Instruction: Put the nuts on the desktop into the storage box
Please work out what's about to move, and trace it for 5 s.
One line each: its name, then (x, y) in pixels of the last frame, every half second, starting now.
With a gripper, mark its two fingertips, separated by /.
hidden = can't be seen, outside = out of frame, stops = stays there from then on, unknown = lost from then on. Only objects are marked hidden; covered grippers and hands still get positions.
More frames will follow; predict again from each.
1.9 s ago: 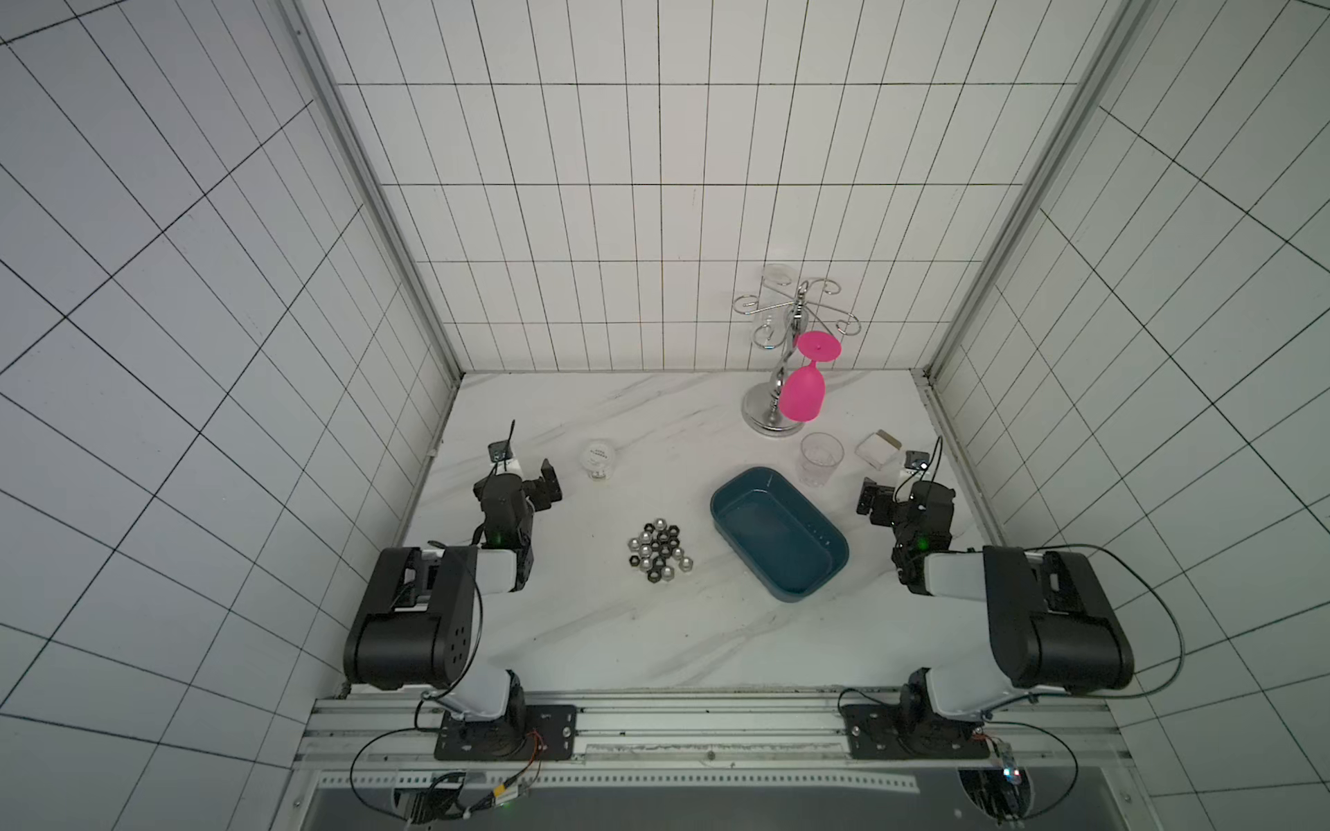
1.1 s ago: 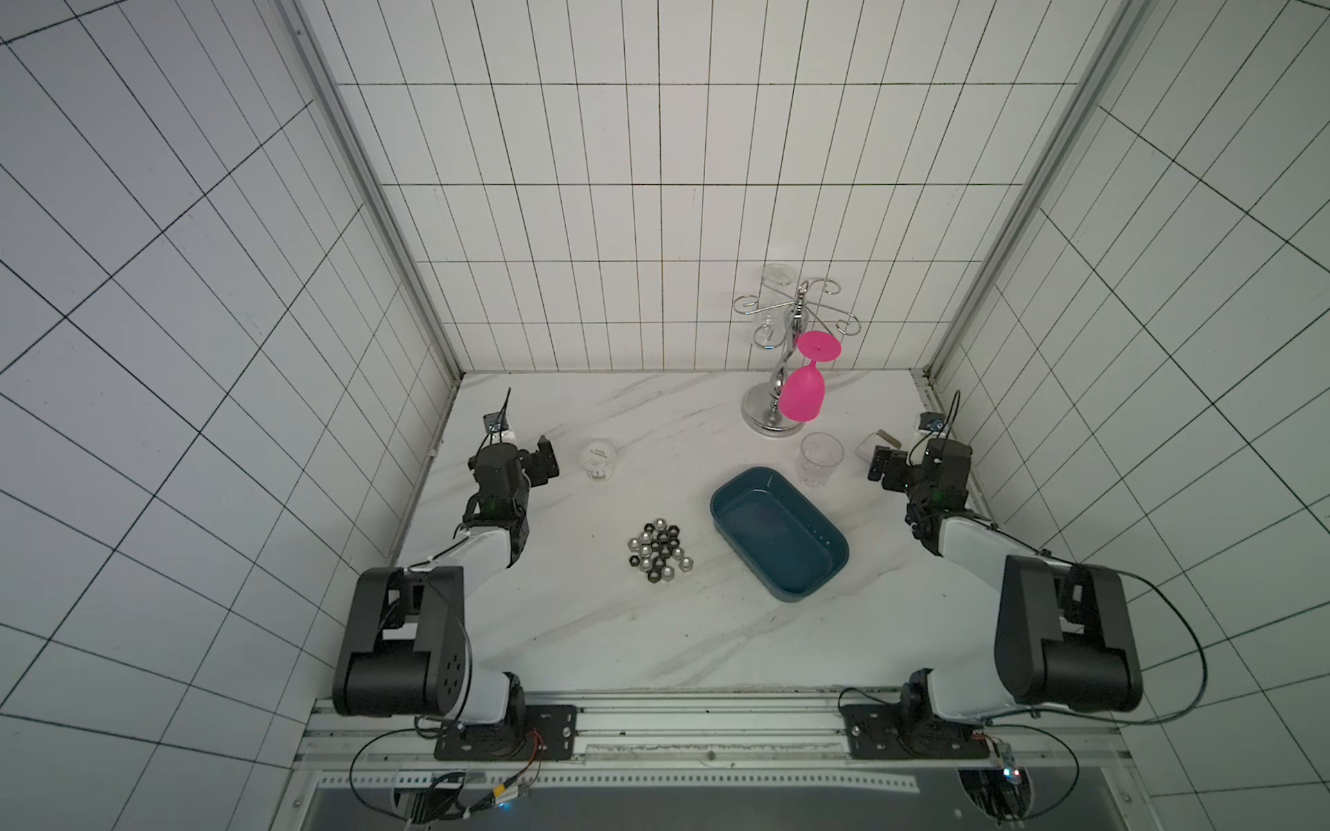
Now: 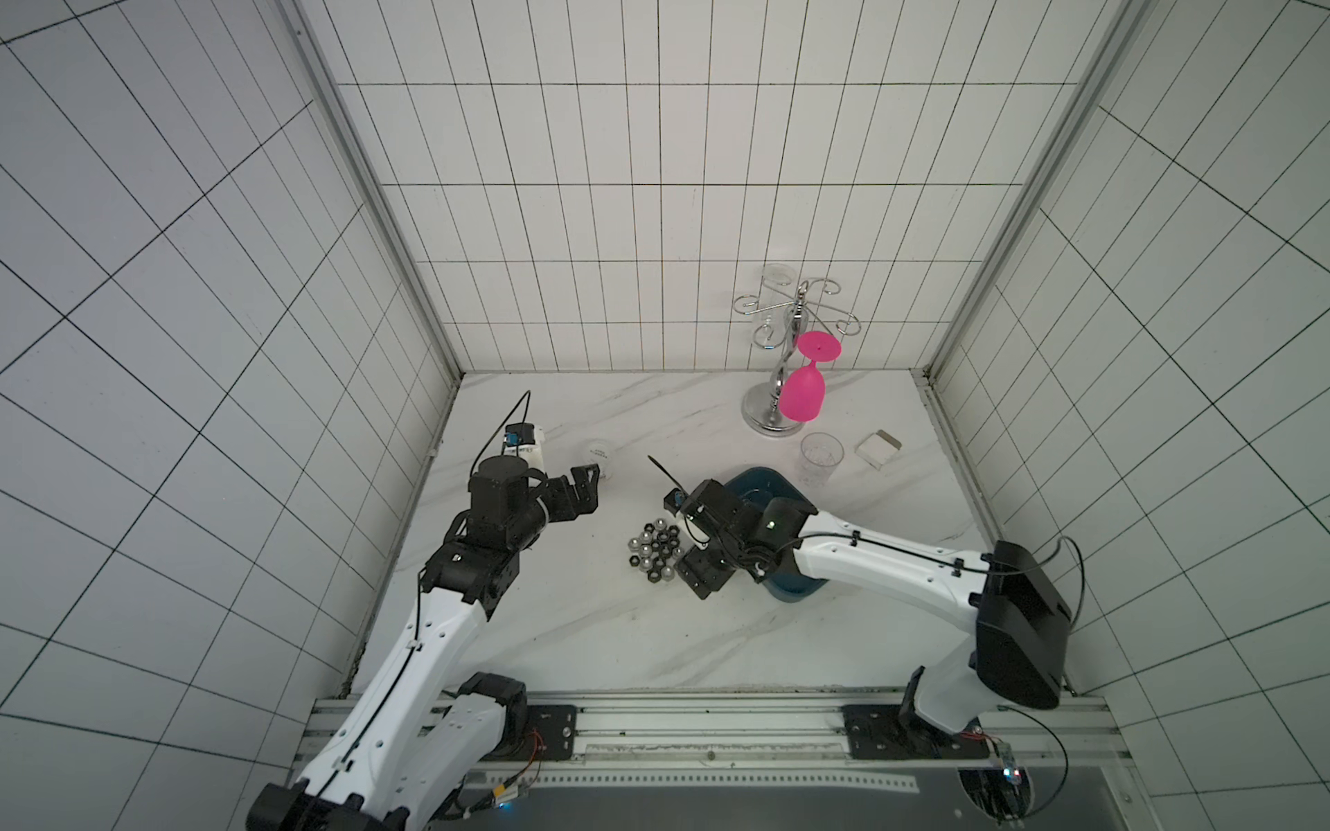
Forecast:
robot's right gripper: (683, 576)/(715, 543) (679, 581)/(703, 557) (682, 572)/(698, 557) (683, 566)/(691, 559) (722, 486)/(733, 482) (762, 503)/(772, 501) (751, 497)/(768, 494) (726, 481)/(749, 471) (692, 572)/(712, 556) (671, 585)/(690, 569) (661, 580)/(674, 569)

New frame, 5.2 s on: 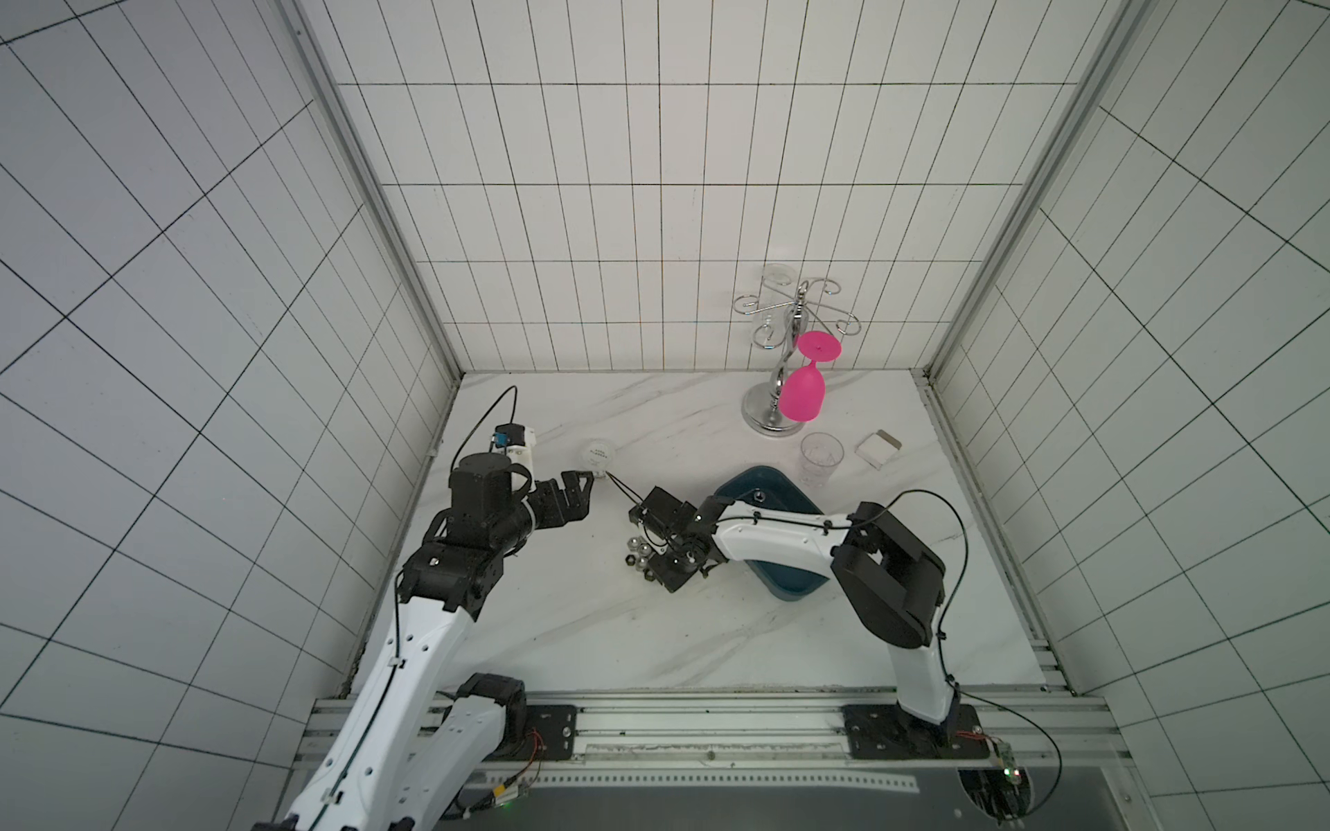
robot's left gripper: (541, 484)/(591, 476) (550, 484)/(597, 476) (564, 478)/(609, 471) (561, 484)/(608, 477) (560, 484)/(607, 478) (561, 483)/(607, 474) (560, 482)/(606, 474) (559, 483)/(605, 475) (557, 483)/(604, 475) (573, 481)/(619, 474) (575, 481)/(620, 473)
robot's right gripper: (662, 578)/(671, 570) (692, 507)/(702, 502) (764, 510)/(774, 508) (763, 512)/(773, 510) (757, 495)/(779, 489) (697, 548)/(717, 531) (683, 572)/(703, 556) (670, 560)/(684, 549) (679, 543)/(687, 536) (764, 509)/(774, 507) (775, 529)/(785, 527)

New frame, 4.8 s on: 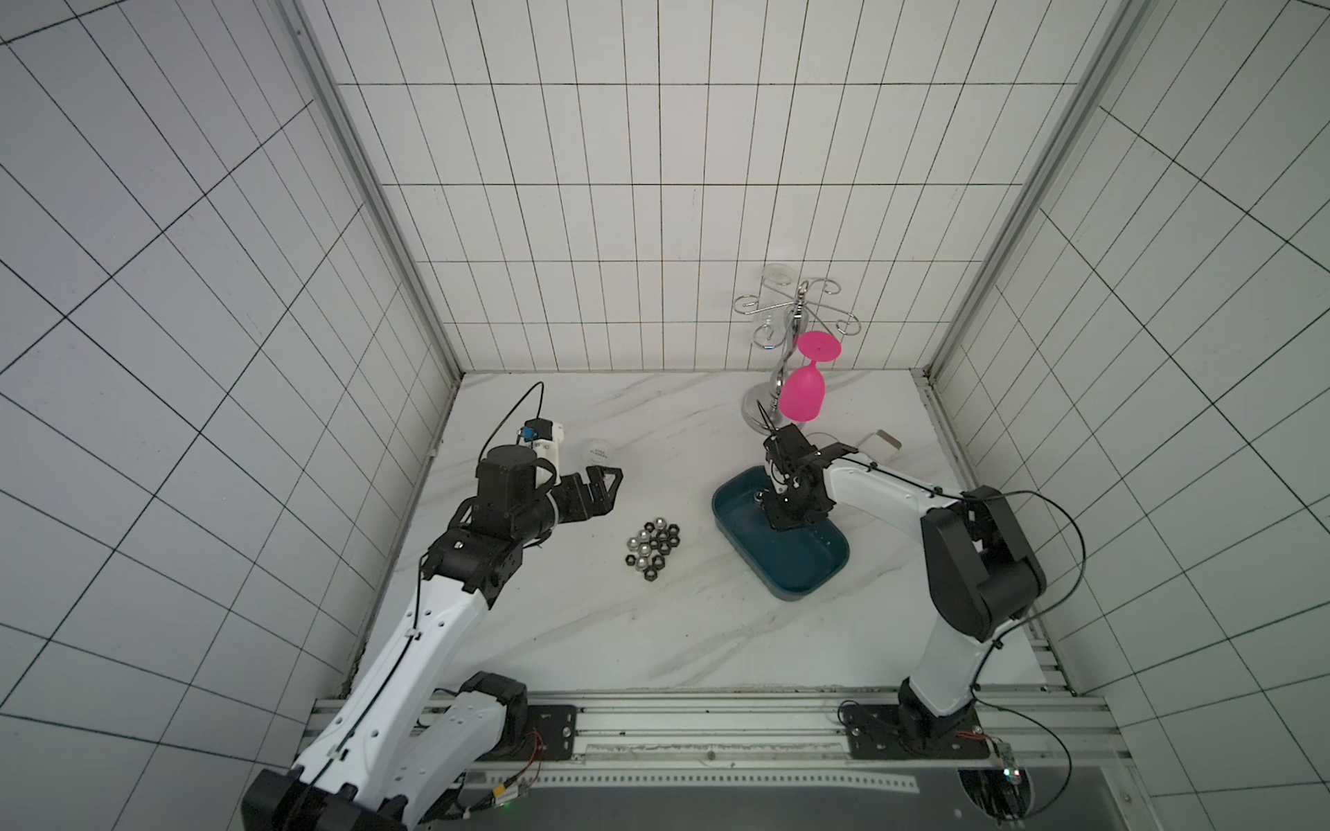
black hex nut: (651, 573) (651, 573) (651, 573) (651, 573) hidden hidden hidden hidden hidden hidden (798, 534)
robot's left gripper: (575, 481)/(620, 473) (575, 481)/(620, 473) (571, 481)/(617, 472) (561, 485)/(608, 476) (547, 498)/(597, 489) (535, 498)/(585, 488) (545, 496)/(593, 486) (590, 487)/(634, 480) (599, 487)/(641, 481) (599, 488)/(641, 481) (580, 491)/(626, 483)
robot's right gripper: (776, 524)/(786, 523) (768, 519)/(787, 516) (723, 511)/(749, 501) (669, 584)/(694, 569) (643, 584)/(667, 570) (644, 578)/(656, 571) (663, 554)/(674, 548) (779, 513)/(790, 513) (796, 531)/(807, 531) (786, 525)/(808, 524) (708, 525)/(730, 515)

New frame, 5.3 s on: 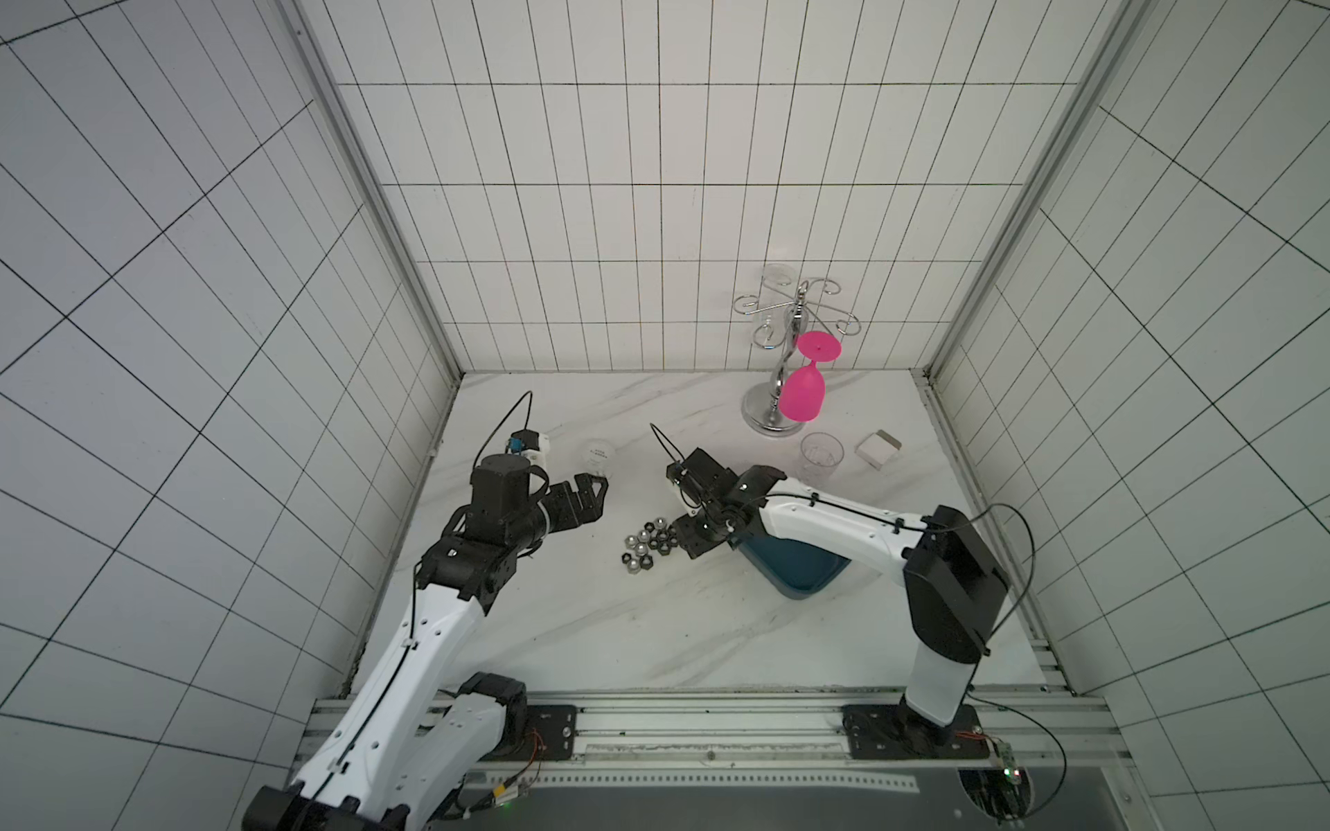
black hex nut: (667, 548) (667, 548) (667, 548) (667, 548) (667, 548) hidden hidden hidden (784, 538) stops
robot's left gripper: (560, 494)/(606, 483) (561, 499)/(605, 490) (570, 515)/(613, 505) (568, 515)/(611, 506) (569, 515)/(611, 506) (565, 513)/(608, 504) (572, 512)/(613, 502) (611, 509)/(649, 502) (609, 503)/(649, 495) (600, 503)/(642, 494) (569, 500)/(612, 485)
robot's right gripper: (682, 542)/(702, 531) (670, 546)/(690, 536) (672, 549)/(690, 538) (682, 557)/(700, 547) (678, 558)/(696, 548) (665, 545)/(676, 538) (681, 518)/(690, 513) (783, 527)/(793, 527) (778, 538)/(792, 537) (757, 504)/(781, 499) (699, 540)/(720, 528)

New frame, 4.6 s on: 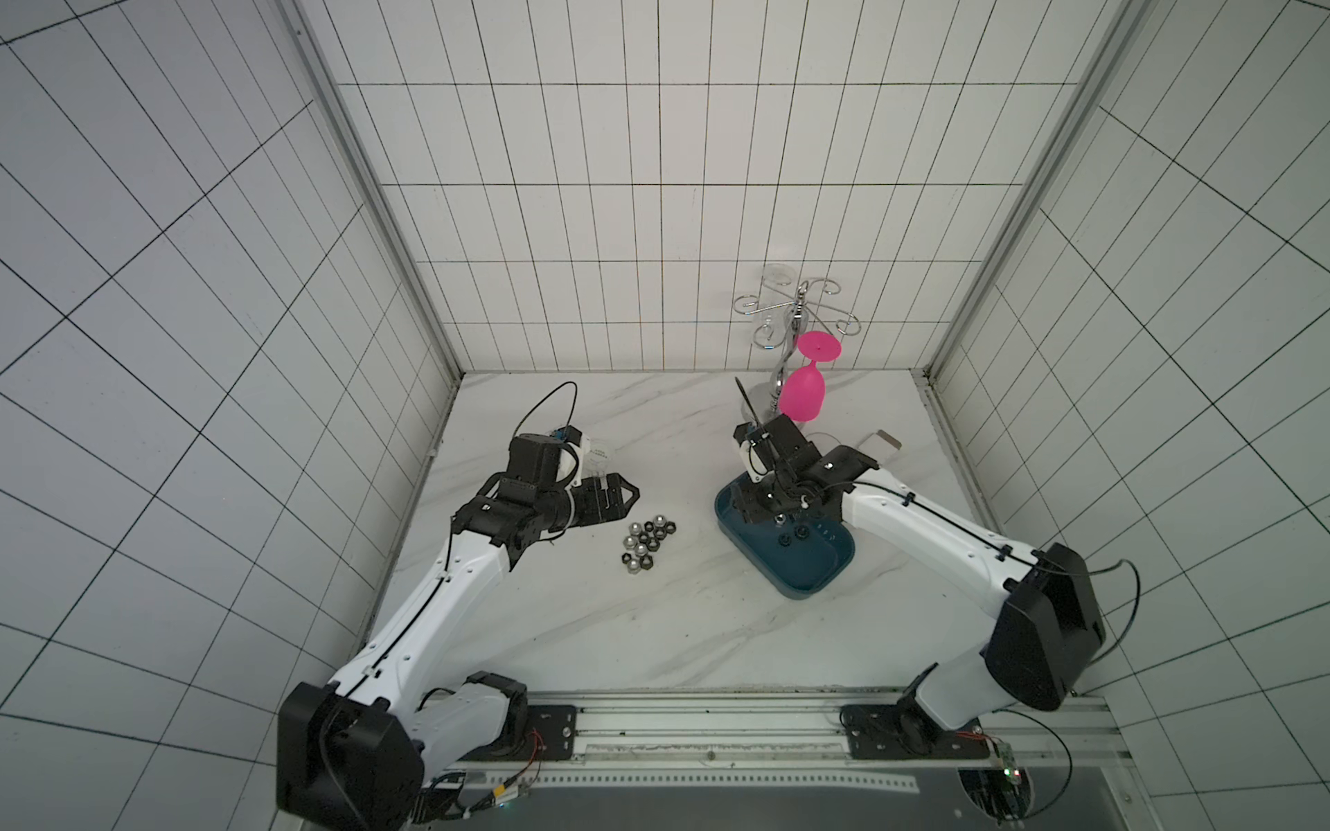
black hex nut: (669, 528) (669, 528) hidden hidden hidden hidden hidden (767, 528) hidden hidden hidden
robot's left gripper: (594, 502)/(637, 493) (567, 503)/(610, 487) (563, 509)/(606, 494) (559, 510)/(602, 494) (557, 510)/(600, 495) (585, 508)/(626, 495) (596, 507)/(637, 495) (594, 506)/(636, 495) (567, 499)/(609, 483) (557, 508)/(599, 490) (549, 514)/(592, 496)
robot's right gripper: (733, 506)/(756, 498) (693, 540)/(713, 527) (675, 542)/(694, 529) (664, 536)/(680, 525) (671, 534)/(678, 528) (735, 489)/(744, 487) (763, 525)/(772, 524) (762, 528)/(779, 525) (714, 505)/(736, 494) (686, 562)/(705, 549) (660, 563)/(677, 549)

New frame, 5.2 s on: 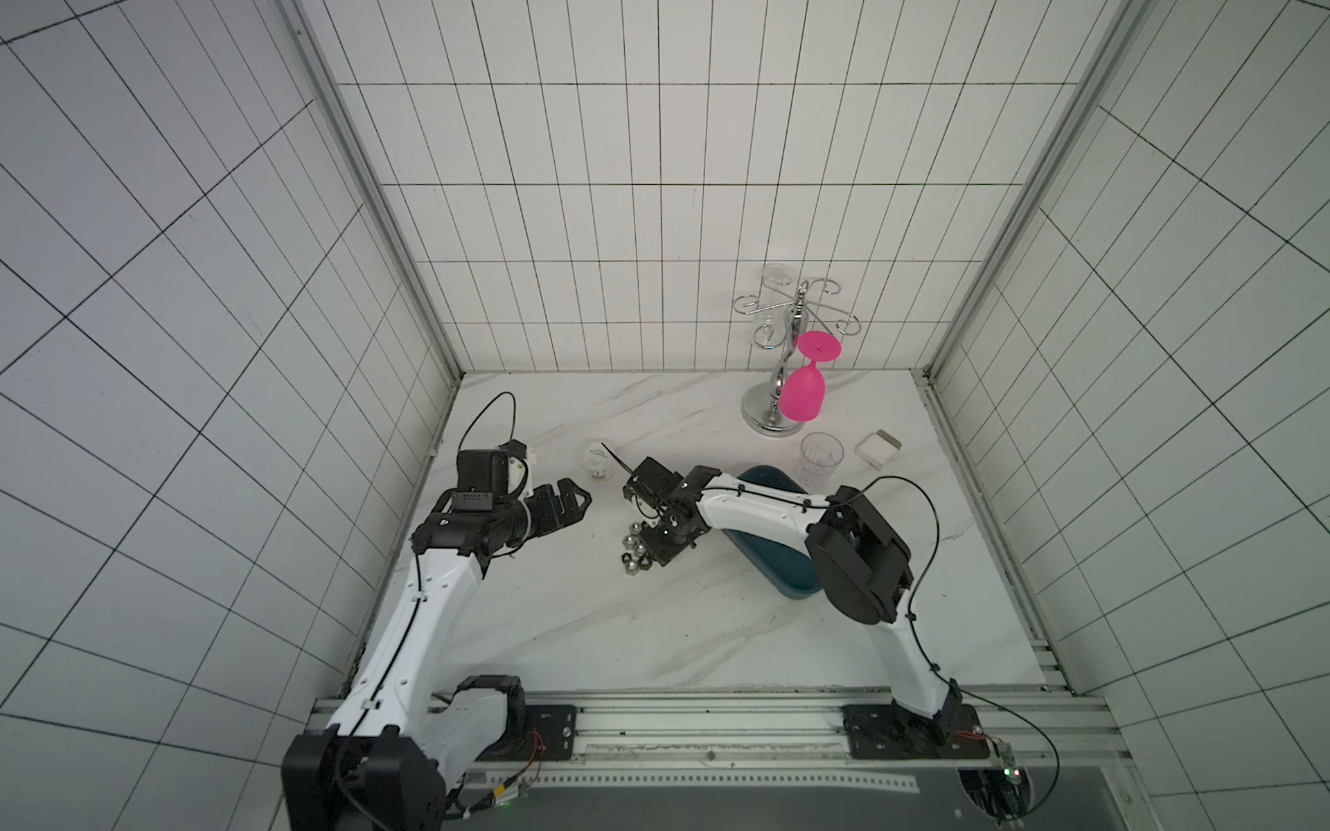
robot's left gripper: (546, 517)/(589, 498) (546, 520)/(589, 502) (582, 509)/(623, 497) (619, 511)/(660, 500) (613, 503)/(657, 493) (588, 495)/(633, 483) (557, 506)/(602, 487) (542, 519)/(587, 497) (538, 524)/(583, 503) (570, 515)/(612, 497) (608, 508)/(649, 493)
robot's right gripper: (651, 558)/(667, 545) (645, 552)/(654, 545) (692, 500)/(702, 495) (751, 504)/(762, 502) (742, 509)/(757, 505) (731, 489)/(750, 482) (675, 570)/(693, 554) (642, 575)/(659, 558) (635, 566)/(643, 558) (688, 500)/(699, 495) (756, 523)/(767, 520)

